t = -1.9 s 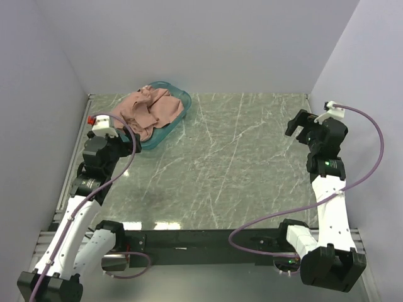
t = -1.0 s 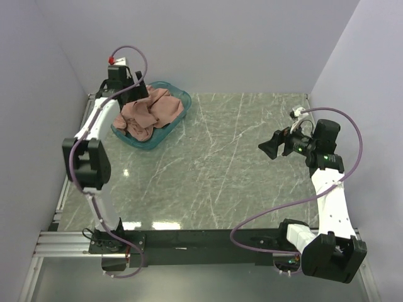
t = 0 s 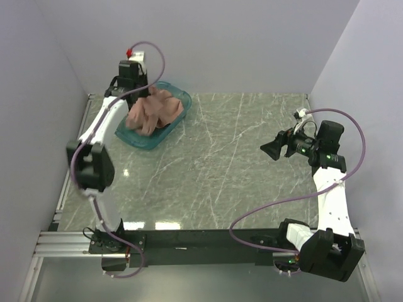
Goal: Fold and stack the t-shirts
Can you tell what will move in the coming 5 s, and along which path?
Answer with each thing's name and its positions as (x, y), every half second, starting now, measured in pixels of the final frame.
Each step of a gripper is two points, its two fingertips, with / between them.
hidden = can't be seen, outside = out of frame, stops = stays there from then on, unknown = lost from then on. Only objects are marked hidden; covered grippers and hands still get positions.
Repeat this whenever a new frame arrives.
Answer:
pink t-shirt: (154, 111) (191, 119) (212, 140) (224, 158) (222, 172) stops
teal plastic bin: (151, 115) (151, 115) (151, 115) (151, 115) (151, 115) (151, 115) (151, 115) (151, 115) (151, 115) (151, 115) (139, 118)
robot's left gripper: (147, 88)/(147, 88) (166, 39)/(166, 39) (215, 111)/(215, 111) (234, 118)/(234, 118) (184, 144)/(202, 153) (148, 122)/(170, 129) (139, 112)/(160, 116) (156, 117)/(171, 121) (165, 123)/(176, 128) (166, 129)/(171, 132) (158, 132)/(160, 134)
robot's right gripper: (261, 146)/(275, 138) (266, 144)/(280, 137) (270, 142)/(285, 136) (272, 142)/(287, 136) (272, 142)/(287, 136) (270, 144)/(284, 137) (266, 147)/(279, 138) stops

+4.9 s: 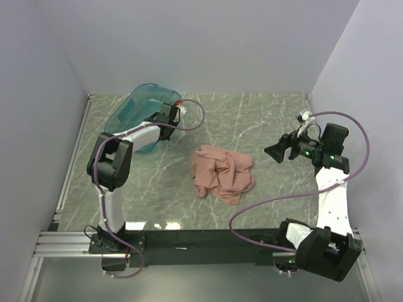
teal plastic bin: (144, 118) (113, 119) (100, 118) stops
robot's left gripper: (161, 132)/(163, 133) (131, 128)/(134, 129) (122, 124)/(128, 125) (120, 105)/(142, 106) (138, 129)/(158, 129) (165, 146)/(181, 151) (176, 158)/(190, 162) (178, 159)/(191, 164) stops
robot's right gripper: (265, 148)/(278, 140) (265, 149)/(278, 141) (265, 149)/(278, 141) (265, 149)/(278, 141) (255, 157)/(266, 145) (246, 163)/(256, 150) (241, 167)/(250, 155) stops

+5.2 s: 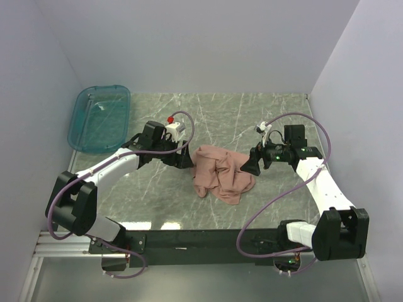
pink t-shirt: (222, 172) (222, 172) (222, 172) (222, 172) (222, 172) (222, 172) (222, 172) (222, 172) (222, 172) (223, 166) (232, 151)
robot's left gripper: (180, 161)/(193, 165) (181, 161)/(194, 166) (181, 161)/(194, 166) (181, 161)/(194, 166) (184, 161)/(196, 165) (191, 150)/(203, 153) (197, 153)/(202, 154) (200, 154)/(200, 154) (198, 147)/(198, 147) (198, 145)/(198, 145) (220, 126)/(220, 126)
robot's right gripper: (240, 168)/(249, 156) (240, 168)/(249, 156) (240, 168)/(248, 156) (240, 168)/(248, 156) (232, 171)/(238, 161) (224, 168)/(231, 161) (224, 164)/(224, 164) (226, 165)/(226, 165) (229, 155)/(229, 155) (236, 144)/(236, 144) (256, 118)/(256, 118)

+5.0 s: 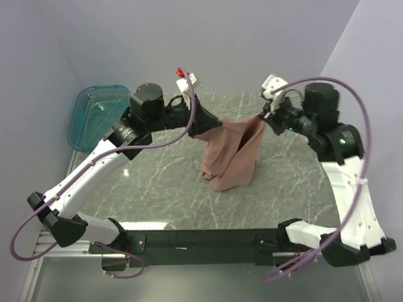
pink t-shirt: (232, 150) (255, 145) (247, 152) (219, 169) (218, 167) (225, 160) (231, 154) (231, 158) stops
robot's left gripper: (222, 123)/(222, 123) (230, 106)/(230, 106) (172, 128)/(172, 128) (140, 123)/(159, 118) (137, 138)/(157, 140) (136, 144)/(156, 146) (137, 144)/(156, 146) (150, 146)/(166, 150) (181, 175)/(193, 177) (194, 194)/(207, 196) (201, 200)/(214, 211)
robot's right gripper: (259, 114)/(259, 114) (303, 80)/(303, 80) (218, 109)/(218, 109) (220, 123)/(229, 115) (226, 164)/(231, 157) (231, 171)/(231, 171) (275, 104)/(275, 104) (253, 137)/(264, 129) (239, 182)/(242, 170) (244, 184)/(249, 172) (248, 180)/(254, 168)

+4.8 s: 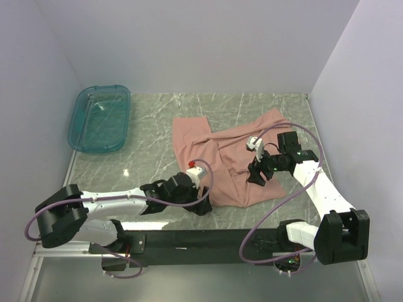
pink t-shirt: (231, 159) (231, 159) (231, 159) (231, 159) (230, 159) (228, 160) (224, 161) stops
robot's left gripper: (198, 201)/(212, 208) (205, 198)/(213, 217) (211, 197)/(212, 214) (220, 197)/(219, 207) (213, 201)/(213, 201) (195, 201)/(195, 201) (177, 198)/(177, 198) (168, 176)/(172, 198) (208, 191)/(206, 214) (225, 221)/(221, 233) (229, 224)/(226, 233)
robot's right gripper: (248, 180)/(253, 168) (250, 179)/(255, 167) (251, 177)/(257, 166) (251, 178)/(257, 166) (263, 179)/(269, 168) (272, 177)/(280, 167) (273, 170)/(282, 161) (275, 169)/(285, 162) (272, 168)/(282, 162) (271, 169)/(280, 162) (270, 170)/(279, 164)

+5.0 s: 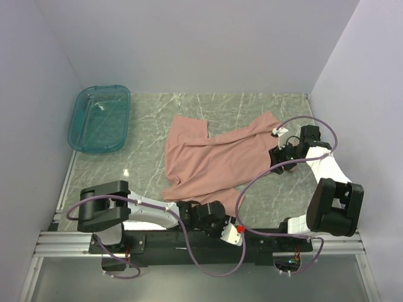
pink t-shirt: (222, 162) (222, 162) (222, 162) (222, 159) (221, 158) (221, 158) (221, 158) (221, 158) (221, 158) (220, 156) (220, 145)
robot's left gripper: (229, 224)/(226, 233) (230, 229)/(230, 229) (223, 221)/(223, 221) (205, 214)/(205, 214) (190, 206)/(190, 206) (189, 205)/(189, 205) (187, 203)/(187, 203) (188, 203)/(188, 203) (187, 203)/(187, 203) (179, 183)/(179, 183) (135, 131)/(135, 131)
robot's right gripper: (270, 170)/(279, 164) (270, 169)/(278, 163) (270, 169)/(278, 163) (269, 176)/(275, 167) (270, 176)/(274, 166) (273, 174)/(277, 163) (281, 164)/(286, 155) (286, 161)/(293, 153) (289, 160)/(290, 160) (290, 145)/(290, 145) (306, 112)/(306, 112)

